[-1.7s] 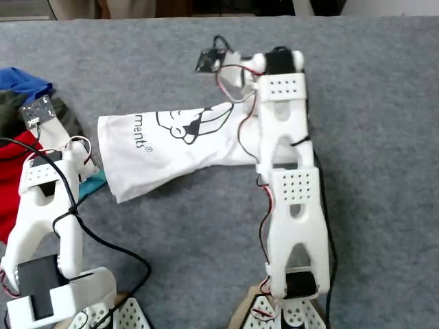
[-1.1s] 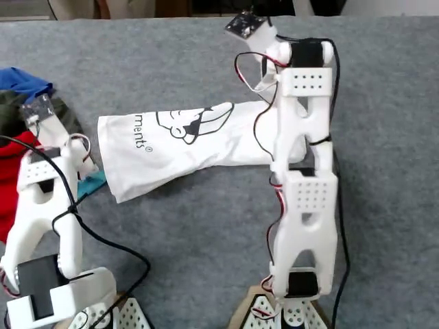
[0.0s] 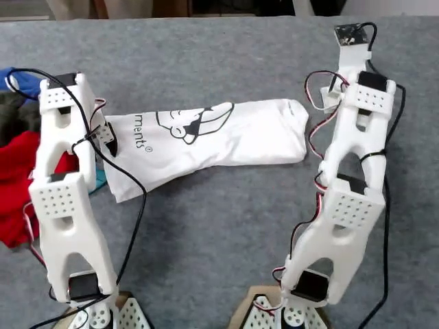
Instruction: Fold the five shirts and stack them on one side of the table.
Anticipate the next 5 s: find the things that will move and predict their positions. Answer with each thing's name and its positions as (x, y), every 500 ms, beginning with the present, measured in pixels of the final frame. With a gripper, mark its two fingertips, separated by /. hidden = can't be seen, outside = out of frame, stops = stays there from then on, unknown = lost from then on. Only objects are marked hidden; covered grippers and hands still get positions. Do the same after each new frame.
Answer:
white printed shirt: (195, 141) (195, 141) (195, 141) (199, 141) (214, 138) (227, 136) (239, 136) (250, 136) (255, 136) stops
left gripper: (115, 156)/(94, 159) (115, 155)/(100, 157) (115, 153)/(105, 156) (124, 150)/(119, 152) (168, 140)/(163, 142) (210, 133)/(204, 135) (247, 131)/(242, 133) (285, 129)/(279, 132) (283, 126)/(276, 129) (254, 123)/(246, 126) (226, 120)/(217, 123)
right gripper: (331, 117)/(342, 119) (330, 117)/(341, 119) (330, 117)/(341, 119) (334, 117)/(345, 120) (355, 122)/(366, 125) (368, 124)/(378, 128) (368, 124)/(378, 128) (368, 124)/(378, 128) (349, 128)/(360, 130) (318, 134)/(330, 134) (287, 141)/(300, 137)

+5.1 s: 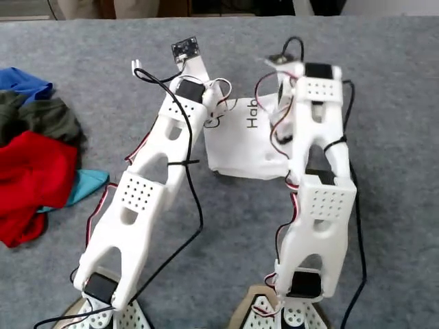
white printed shirt: (255, 136) (257, 135) (257, 136) (259, 136) (259, 135) (259, 135) (260, 135) (262, 135) (261, 134) (259, 132) (263, 132)
left gripper: (220, 119)/(211, 122) (213, 119)/(205, 123) (219, 115)/(209, 120) (215, 154)/(207, 159) (217, 129)/(208, 131) (215, 101)/(198, 109) (222, 105)/(206, 120) (224, 116)/(210, 125) (223, 117)/(213, 123) (228, 123)/(220, 127) (227, 121)/(217, 126)
right gripper: (281, 142)/(294, 138) (281, 138)/(291, 136) (285, 112)/(296, 110) (288, 111)/(298, 109) (290, 104)/(300, 101) (310, 105)/(325, 104) (302, 143)/(323, 139) (295, 148)/(317, 154) (279, 150)/(293, 157) (284, 149)/(291, 152) (290, 151)/(297, 155)

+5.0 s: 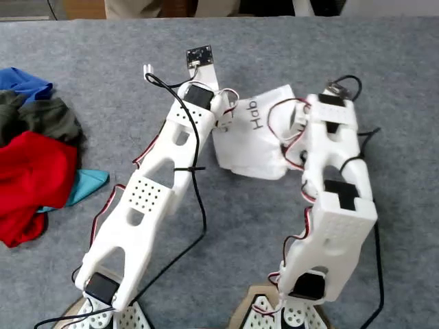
white printed shirt: (263, 132) (319, 181) (375, 231) (408, 261) (409, 263) stops
left gripper: (227, 121)/(217, 126) (203, 106)/(191, 111) (178, 91)/(166, 97) (163, 82)/(150, 88) outside outside outside outside outside outside outside
right gripper: (290, 151)/(297, 155) (343, 209)/(349, 213) (397, 266)/(401, 271) (429, 300)/(432, 306) outside outside (381, 173)/(397, 178) (379, 175)/(395, 180) (372, 179)/(388, 186) (372, 178)/(388, 185) (352, 177)/(369, 183)

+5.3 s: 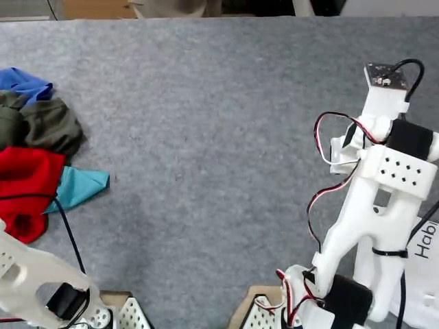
red shirt: (21, 191) (92, 193) (164, 195) (176, 202) (173, 201) (171, 201) (193, 191) (225, 187) (253, 186) (247, 188) (234, 189)
left gripper: outside outside (171, 147)/(164, 155) (138, 156)/(127, 167) (82, 164)/(65, 178) (55, 177)/(36, 193) (55, 175)/(36, 192) (80, 169)/(58, 185) (138, 156)/(117, 171) (135, 156)/(119, 169) (115, 161)/(104, 170)
right gripper: (340, 177)/(358, 182) (340, 177)/(358, 182) (340, 177)/(358, 182) (291, 176)/(309, 176) (210, 174)/(228, 168) (179, 182)/(193, 175) (244, 158)/(252, 155) (304, 160)/(311, 161) (348, 167)/(355, 170) (344, 168)/(350, 171) (327, 167)/(335, 170)

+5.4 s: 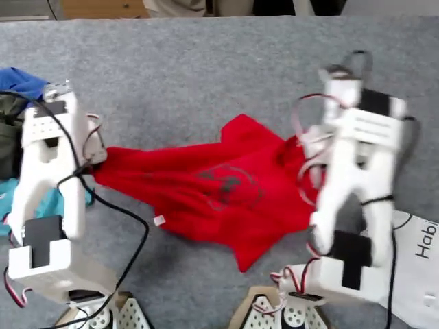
red shirt: (224, 191) (202, 194) (192, 195) (192, 196) (193, 198) (195, 191) (203, 181) (209, 178) stops
left gripper: (98, 164)/(93, 171) (75, 173)/(69, 179) (60, 169)/(54, 176) (63, 179)/(57, 186) (73, 200)/(69, 208) (76, 204)/(72, 212) (87, 192)/(81, 203) (101, 155)/(86, 169) (111, 128)/(92, 141) (127, 133)/(112, 139) (122, 127)/(114, 131)
right gripper: (314, 167)/(322, 169) (270, 179)/(283, 177) (259, 157)/(275, 153) (230, 134)/(247, 129) (211, 142)/(228, 138) (225, 116)/(234, 114) (249, 95)/(257, 94) (261, 97)/(269, 96) stops

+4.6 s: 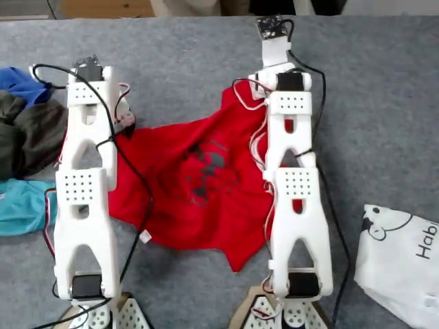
red shirt: (210, 178) (210, 178) (207, 173) (205, 169) (206, 171) (207, 173) (208, 173) (208, 174) (208, 174) (208, 174) (211, 170)
left gripper: (131, 136)/(116, 140) (120, 125)/(114, 128) (107, 111)/(101, 114) (96, 101)/(90, 105) (91, 112)/(85, 116) (86, 123)/(80, 126) (83, 124)/(77, 127) (81, 125)/(74, 128) (81, 125)/(74, 128) (81, 125)/(74, 128) (85, 121)/(78, 125)
right gripper: (263, 99)/(270, 97) (263, 99)/(270, 97) (271, 97)/(279, 96) (278, 98)/(286, 98) (277, 111)/(287, 111) (276, 124)/(288, 123) (282, 108)/(296, 108) (283, 98)/(300, 98) (275, 106)/(289, 107) (279, 104)/(288, 106) (285, 83)/(292, 85)

